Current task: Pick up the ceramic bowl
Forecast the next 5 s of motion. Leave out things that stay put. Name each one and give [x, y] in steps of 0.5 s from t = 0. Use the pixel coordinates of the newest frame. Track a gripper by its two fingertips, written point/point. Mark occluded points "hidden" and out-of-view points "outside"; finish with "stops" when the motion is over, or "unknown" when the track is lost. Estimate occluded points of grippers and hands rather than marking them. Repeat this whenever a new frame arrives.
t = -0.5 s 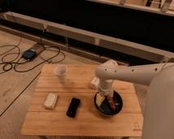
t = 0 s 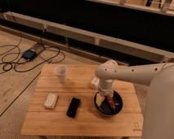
robot's right gripper: [98, 106]/[110, 97] [98, 106]/[110, 97] [98, 106]/[110, 97] [98, 106]/[110, 97] [98, 106]/[110, 97] [100, 105]/[111, 96] [106, 100]/[118, 92] [113, 98]/[125, 92] [114, 98]/[125, 93] [116, 99]/[124, 95] [118, 98]/[119, 97]

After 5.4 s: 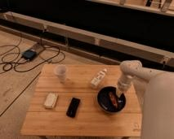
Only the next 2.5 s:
black ceramic bowl: [111, 100] [112, 98] [111, 97] [111, 96] [112, 93] [112, 91]
red wrapped snack bar: [113, 100] [114, 97] [109, 98] [103, 98] [105, 96] [105, 94]
robot's right gripper: [119, 97]/[120, 96] [121, 94]/[122, 94] [120, 93]/[121, 93] [120, 93]/[121, 93] [121, 90]/[122, 90] [120, 88]/[121, 88]

